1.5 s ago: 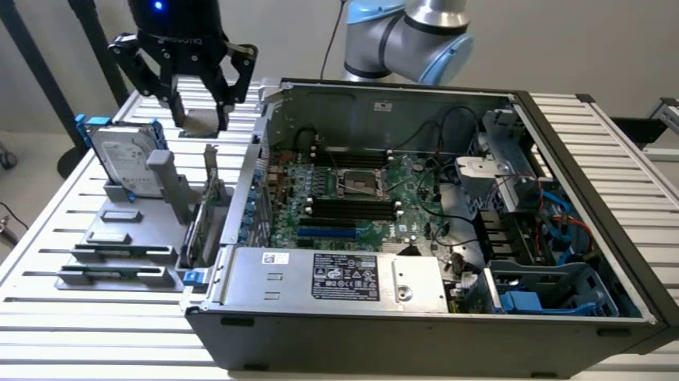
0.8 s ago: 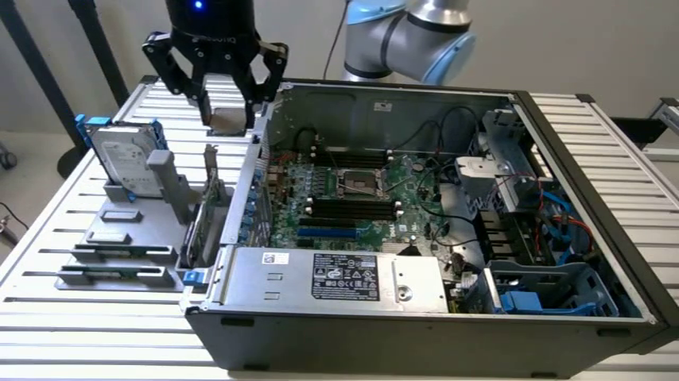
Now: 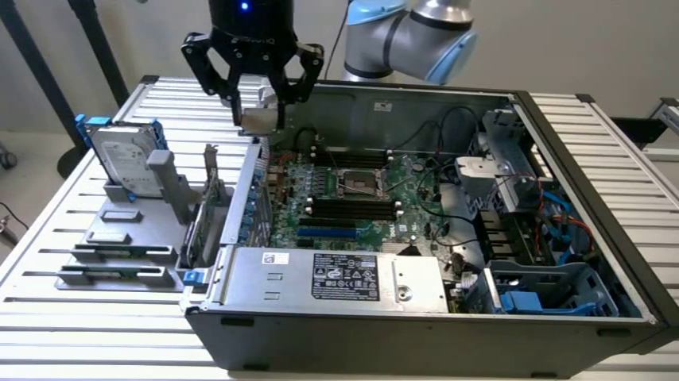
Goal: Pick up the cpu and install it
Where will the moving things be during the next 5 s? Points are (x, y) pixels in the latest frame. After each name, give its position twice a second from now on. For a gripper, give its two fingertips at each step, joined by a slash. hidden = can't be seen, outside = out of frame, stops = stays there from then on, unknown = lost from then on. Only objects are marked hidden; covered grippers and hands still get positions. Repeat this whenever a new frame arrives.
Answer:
silver square CPU: (259, 122) (277, 122) (295, 122) (313, 122) (328, 122) (340, 124) (352, 126) (357, 129) (358, 131) (360, 134) (361, 137)
gripper: (279, 125)/(242, 122) (298, 124)/(262, 122) (316, 124)/(281, 122) (331, 124)/(297, 122) (345, 125)/(312, 123) (358, 127)/(327, 125) (369, 129)/(339, 127) (373, 131)/(344, 129) (374, 134)/(345, 131) (374, 136)/(345, 134) (374, 139)/(346, 137)

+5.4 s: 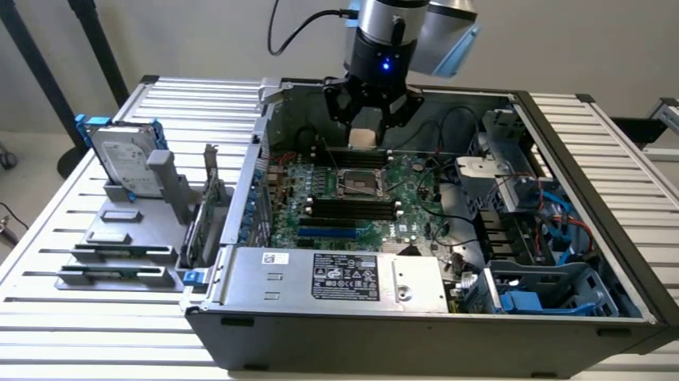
gripper: (376, 142)/(348, 140) (376, 143)/(348, 141) (376, 143)/(348, 141) (376, 143)/(348, 141) (376, 143)/(348, 141) (376, 145)/(349, 141) (377, 147)/(350, 141) (377, 149)/(351, 142) (378, 151)/(352, 143) stops

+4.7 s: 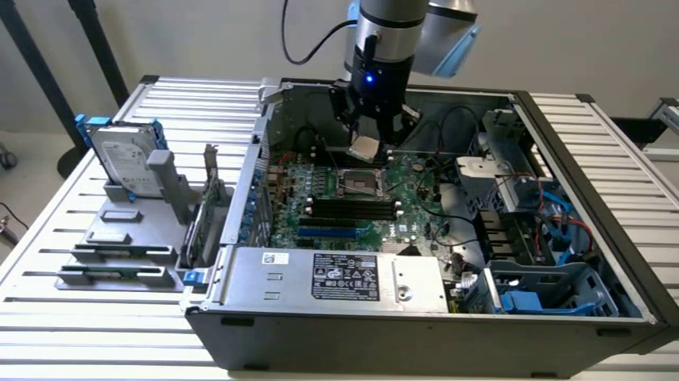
silver square CPU: (364, 149) (364, 151) (363, 152) (363, 154) (363, 155) (362, 156) (362, 158) (362, 160) (362, 162) stops
gripper: (378, 155)/(354, 144) (378, 157)/(355, 145) (378, 160)/(356, 146) (377, 162)/(357, 147) (374, 164)/(356, 148) (371, 165)/(354, 148) (369, 167)/(354, 149) (368, 169)/(355, 151) (368, 171)/(357, 152) (367, 174)/(359, 154) (367, 176)/(361, 157)

